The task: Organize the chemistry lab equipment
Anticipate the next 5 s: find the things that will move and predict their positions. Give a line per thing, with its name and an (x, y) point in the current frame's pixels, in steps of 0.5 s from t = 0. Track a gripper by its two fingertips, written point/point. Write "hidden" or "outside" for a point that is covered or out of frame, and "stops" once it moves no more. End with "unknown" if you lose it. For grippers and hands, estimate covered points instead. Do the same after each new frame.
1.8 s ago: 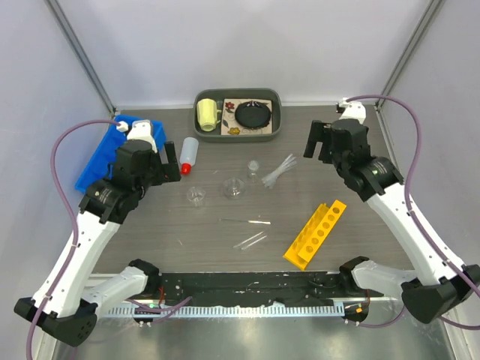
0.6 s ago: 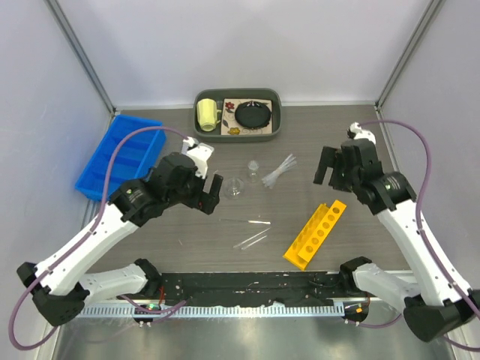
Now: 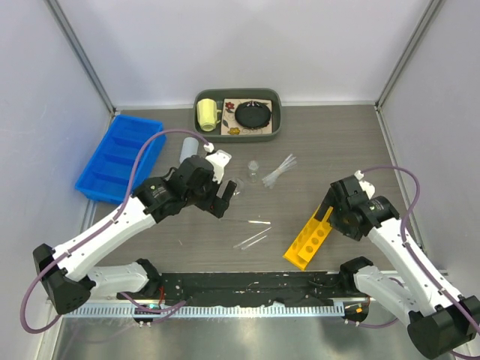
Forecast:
yellow test tube rack: (315, 234) (315, 234) (313, 212) (311, 195) (311, 190) (315, 190) stops
large glass test tube: (245, 220) (245, 220) (245, 220) (245, 220) (245, 220) (245, 220) (245, 220) (245, 220) (245, 220) (245, 218) (252, 212)
robot's left gripper: (204, 191)/(228, 205) (204, 193)/(227, 208) (204, 193)/(227, 208) (203, 196)/(226, 209) (206, 200)/(230, 211) (229, 211)/(249, 228) (236, 211)/(251, 233) (240, 210)/(253, 232) (239, 213)/(249, 229) (244, 217)/(247, 223) (247, 213)/(250, 217)
robot's right gripper: (319, 219)/(343, 232) (318, 225)/(337, 237) (321, 209)/(333, 213) (307, 180)/(319, 179) (310, 186)/(332, 183) (315, 146)/(344, 146) (306, 175)/(334, 171) (304, 183)/(331, 179) (300, 184)/(326, 180) stops

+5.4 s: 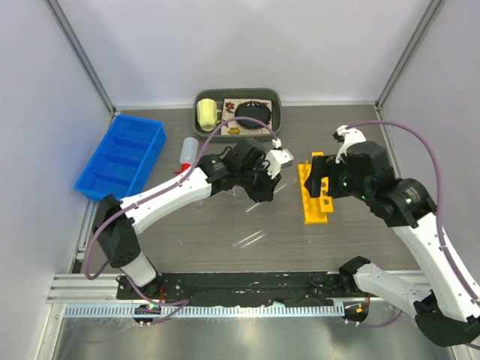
large glass test tube: (270, 196) (283, 208) (283, 209) (283, 207) (283, 204) (286, 201) (305, 178) (327, 151) (327, 143) (325, 144) (324, 150)
robot's left gripper: (270, 195)/(272, 199) (288, 203)/(289, 207) (289, 204)/(290, 208) (286, 199)/(287, 203) (285, 201)/(286, 205) (284, 196)/(286, 206) (252, 166)/(273, 183) (222, 174)/(247, 188) (222, 178)/(246, 193) stops
robot's right gripper: (306, 183)/(333, 179) (300, 185)/(324, 179) (287, 187)/(306, 181) (290, 188)/(303, 185) (292, 184)/(299, 182) (292, 182)/(297, 181) (312, 153)/(319, 153) (331, 129)/(337, 130) (329, 126)/(335, 127) (327, 127)/(333, 128) (327, 137)/(333, 138)

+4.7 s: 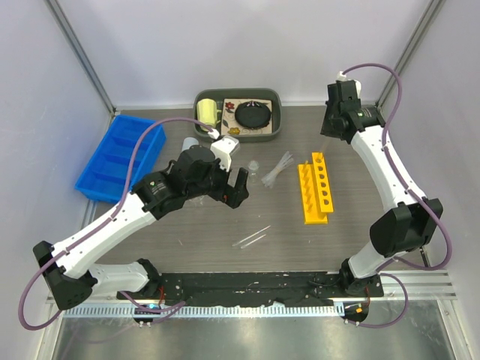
large glass test tube: (325, 146) (323, 154) (322, 161) (322, 162) (322, 162) (322, 162) hidden hidden hidden hidden hidden
small glass test tube: (253, 241) (253, 241) (253, 241) (253, 241) (253, 241) (253, 241) (253, 241) (253, 241) (254, 243) (258, 248) (261, 254)
robot's left gripper: (224, 179)/(248, 194) (224, 180)/(248, 195) (223, 182)/(247, 196) (223, 183)/(247, 197) (223, 186)/(247, 200) (225, 198)/(248, 211) (231, 222)/(251, 233) (232, 224)/(250, 234) (233, 227)/(250, 237) (236, 230)/(251, 239) (242, 231)/(246, 233)
robot's right gripper: (327, 131)/(333, 132) (325, 144)/(331, 145) (326, 149)/(332, 150) (325, 150)/(331, 151) (320, 151)/(335, 154) (315, 132)/(341, 135) (307, 154)/(334, 154) (310, 163)/(337, 163) (309, 165)/(336, 164) (309, 168)/(336, 167) (310, 170)/(336, 169)

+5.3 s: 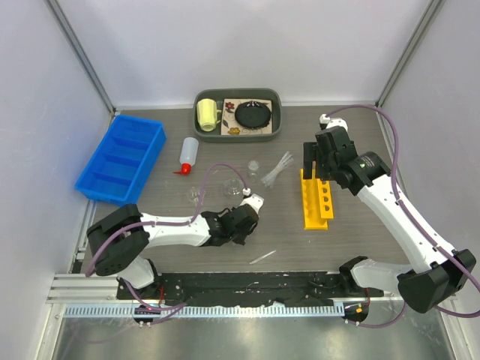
glass test tube: hidden (265, 226) (271, 232) (271, 239) (271, 239) (273, 227) (294, 193) (321, 166) (328, 167) (328, 167) (326, 172)
small glass test tube: (263, 257) (265, 261) (263, 259) (262, 255) (259, 252) (257, 248) (256, 246) (256, 247) (258, 248) stops
robot's left gripper: (241, 231)/(244, 233) (259, 228)/(261, 231) (264, 241)/(266, 244) (268, 238)/(269, 241) (268, 238)/(269, 242) (263, 229)/(267, 241) (240, 193)/(253, 203) (229, 202)/(242, 213) stops
robot's right gripper: (308, 170)/(335, 170) (287, 185)/(310, 182) (281, 217)/(295, 212) (284, 226)/(292, 223) (285, 226)/(289, 224) (287, 221)/(289, 221) (299, 180)/(304, 180) (331, 157)/(336, 158) (334, 158)/(339, 159) (331, 159)/(336, 160) (327, 168)/(332, 169)

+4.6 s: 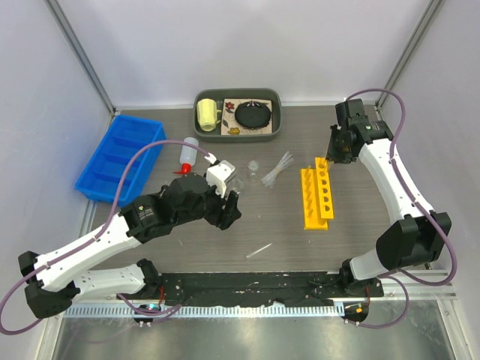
glass test tube: (328, 167) (326, 173) (324, 177) (323, 177) (323, 177) (323, 177) (323, 177) hidden hidden hidden hidden
small glass test tube: (259, 250) (259, 251) (259, 250) (258, 249) (257, 249) hidden hidden hidden (262, 241) (264, 239) (266, 237)
robot's left gripper: (226, 202)/(240, 213) (226, 201)/(240, 213) (226, 202)/(241, 213) (231, 206)/(243, 216) (246, 234)/(258, 246) (244, 244)/(259, 255) (243, 246)/(254, 255) (248, 248)/(252, 251) (252, 247)/(255, 251) (252, 248)/(254, 252) (257, 244)/(258, 248)
robot's right gripper: (330, 160)/(335, 161) (327, 169)/(331, 169) (326, 173)/(331, 174) (320, 167)/(340, 170) (319, 165)/(341, 167) (317, 176)/(339, 177) (314, 180)/(336, 182) (313, 185)/(335, 186) (297, 201)/(314, 200) (277, 223)/(288, 223) (269, 224)/(277, 224)

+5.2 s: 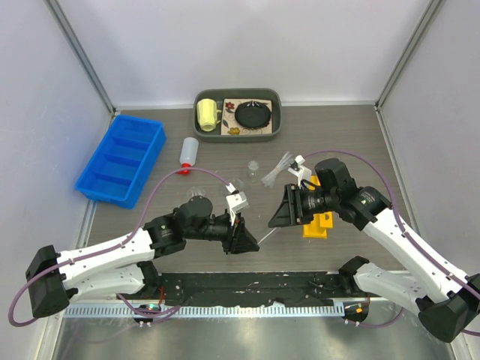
small glass test tube: (266, 236) (266, 233) (265, 230) (286, 188) (326, 194) (334, 193) (329, 189) (328, 187) (326, 188) (323, 193) (323, 195)
robot's left gripper: (257, 243)/(258, 247) (256, 240)/(258, 244) (251, 231)/(262, 250) (236, 214)/(254, 232) (233, 216)/(251, 234) stops
robot's right gripper: (269, 224)/(275, 224) (270, 225)/(274, 224) (270, 220)/(274, 220) (291, 178)/(298, 178) (328, 184)/(336, 184) (336, 182)/(343, 183) (329, 179)/(336, 180) (332, 177)/(339, 178) (328, 179)/(335, 180) (324, 191)/(331, 192) (323, 194)/(330, 195)

